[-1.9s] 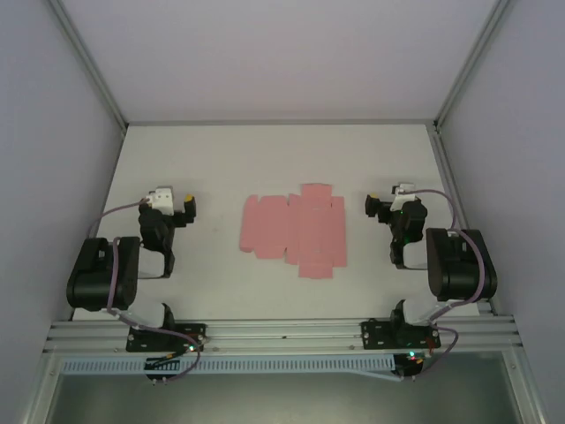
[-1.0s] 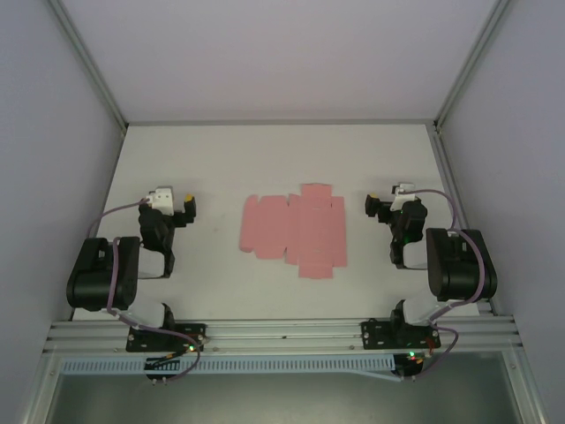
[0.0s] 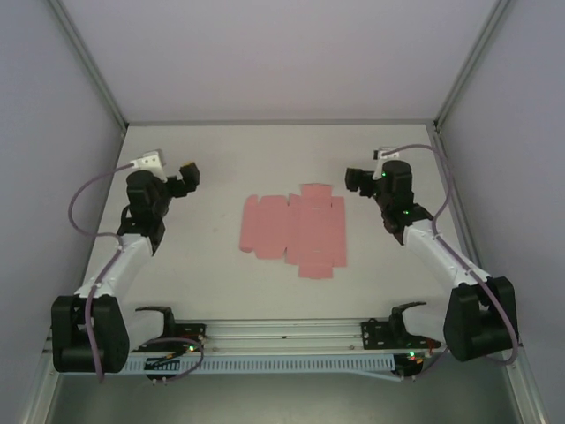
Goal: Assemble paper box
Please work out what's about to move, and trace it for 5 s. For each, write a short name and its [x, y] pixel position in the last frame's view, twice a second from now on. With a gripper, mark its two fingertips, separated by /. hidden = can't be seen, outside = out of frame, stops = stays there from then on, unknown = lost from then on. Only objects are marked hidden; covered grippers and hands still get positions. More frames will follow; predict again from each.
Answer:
pink paper box: [297, 229] [296, 229] [295, 229] [295, 228] [298, 225] [298, 224] [298, 223] [295, 218] [292, 184] [291, 174] [290, 171]
robot's left gripper: [161, 169]/[190, 162] [216, 213]/[240, 206] [242, 224]/[264, 220] [237, 226]/[260, 221] [242, 225]/[263, 222] [259, 215]/[273, 213] [269, 200]/[278, 199] [266, 201]/[266, 201] [257, 171]/[257, 172] [253, 169]/[254, 169] [242, 167]/[252, 171]
robot's right gripper: [353, 164]/[381, 165] [326, 207]/[338, 208] [329, 212]/[336, 213] [331, 211]/[336, 212] [331, 210]/[334, 211] [331, 211]/[335, 211] [329, 212]/[333, 212] [328, 212]/[341, 213] [340, 187]/[361, 188] [337, 186]/[341, 184] [338, 188]/[338, 188]

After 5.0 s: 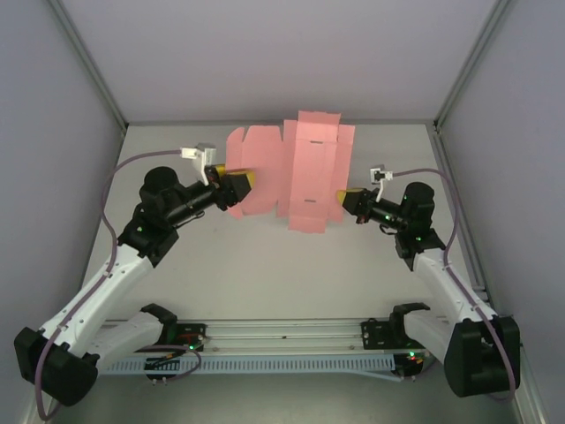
pink paper box: [290, 171] [289, 197] [287, 222] [288, 231] [289, 230] [287, 231] [290, 233] [290, 232] [292, 231] [288, 227] [284, 224]
robot's left gripper: [241, 167]/[253, 172] [191, 198]/[223, 190] [202, 202]/[233, 195] [211, 193]/[241, 187] [254, 164]/[276, 162] [265, 176]/[282, 173] [271, 186]/[284, 185] [275, 190]/[288, 189] [281, 189]/[294, 187] [228, 181]/[253, 174] [235, 191]/[257, 194]
robot's right gripper: [338, 189]/[338, 188] [328, 220]/[328, 220] [327, 208]/[327, 208] [318, 199]/[318, 198] [313, 198]/[313, 198] [312, 197]/[312, 197] [313, 197]/[313, 197] [314, 197]/[314, 197] [316, 197]/[316, 197] stops

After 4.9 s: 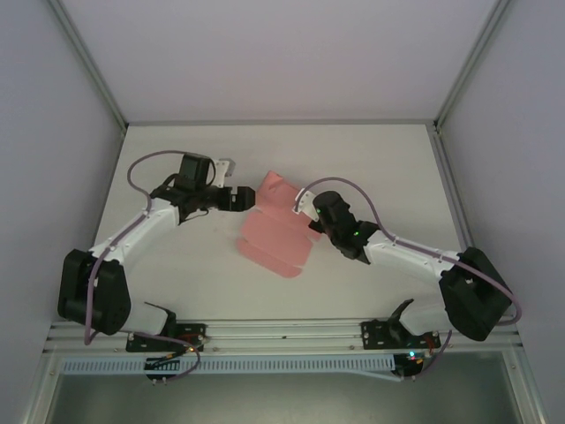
pink paper box: [284, 224] [283, 223] [285, 223] [289, 224] [292, 224] [294, 216] [290, 214] [288, 221] stops
robot's left gripper: [230, 195]/[254, 196] [244, 199]/[259, 200] [250, 196]/[257, 195] [265, 205]/[270, 205] [263, 209]/[272, 210] [245, 201]/[262, 202] [263, 227]/[263, 227] [262, 234]/[262, 234] [256, 232]/[261, 232] [202, 182]/[227, 174] [239, 192]/[254, 192]
robot's right gripper: [318, 196]/[318, 196] [318, 199]/[318, 199] [321, 197]/[321, 197] [320, 198]/[320, 198] [320, 200]/[320, 200] [322, 184]/[322, 184] [311, 185]/[311, 185] [301, 194]/[301, 194] [302, 195]/[302, 195] [303, 193]/[303, 193] [306, 190]/[306, 190]

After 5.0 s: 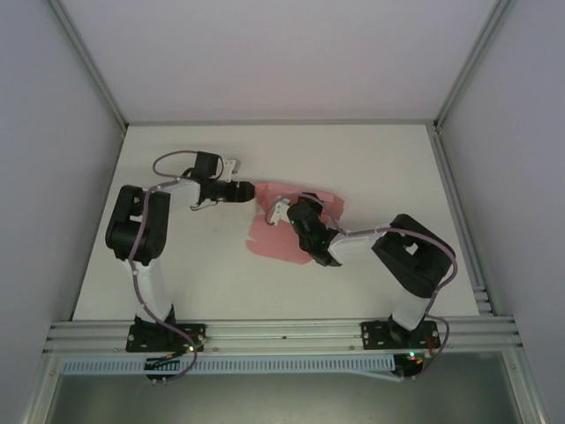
robot's left gripper: [238, 192]/[254, 191] [242, 195]/[252, 196] [254, 189]/[260, 192] [263, 202]/[268, 205] [270, 199]/[277, 204] [272, 203]/[278, 207] [274, 205]/[280, 209] [278, 202]/[278, 202] [279, 197]/[283, 199] [281, 193]/[281, 193] [274, 194]/[274, 194]
robot's right gripper: [306, 190]/[306, 190] [306, 190]/[306, 190] [307, 191]/[307, 191] [306, 190]/[306, 190] [307, 192]/[307, 192] [309, 194]/[309, 194] [310, 198]/[310, 198] [312, 200]/[312, 200] [311, 200]/[311, 200] [311, 199]/[311, 198] [306, 199]/[306, 199]

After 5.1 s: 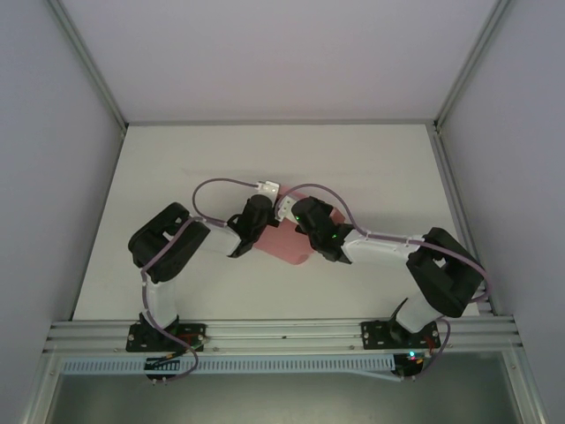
pink paper box: [296, 223] [295, 223] [295, 224] [284, 222] [277, 221] [276, 224] [280, 228] [281, 229] [279, 227] stops
robot's left gripper: [274, 196]/[274, 196] [270, 195]/[280, 199] [277, 193]/[278, 193] [269, 194]/[270, 195] [253, 186]/[254, 187] [246, 195]/[247, 195] [253, 200]/[254, 200] [254, 201]/[255, 201] [246, 200]/[248, 200] stops
robot's right gripper: [306, 199]/[306, 199] [307, 200]/[307, 199] [307, 199]/[307, 199] [304, 206]/[310, 198] [311, 181]/[347, 161] [313, 189]/[346, 175] [297, 198]/[326, 185] [309, 194]/[340, 191] [329, 221]/[360, 222] [316, 200]/[349, 198] [304, 200]/[337, 192]

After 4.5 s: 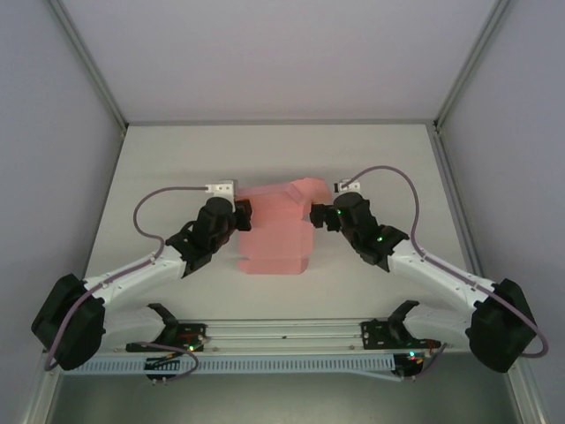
pink paper box: [278, 225] [275, 226] [273, 227] [272, 229] [273, 231] [271, 235] [266, 237] [268, 233] [275, 227] [282, 221] [290, 219]
robot's left gripper: [247, 200]/[248, 200] [243, 199]/[244, 199] [240, 203]/[241, 203] [239, 202]/[241, 202] [243, 203]/[244, 203] [245, 204]/[246, 204] [245, 205]/[246, 206] [237, 205]/[238, 205] [236, 207]/[238, 207] [244, 203]/[246, 202] [256, 199]/[257, 199]
robot's right gripper: [316, 199]/[349, 197] [304, 200]/[337, 192] [304, 199]/[335, 190] [327, 204]/[363, 200] [345, 183]/[377, 177] [311, 208]/[331, 190] [290, 218]/[306, 199] [276, 212]/[289, 201] [273, 208]/[285, 198] [293, 187]/[295, 187] [308, 180]/[310, 180]

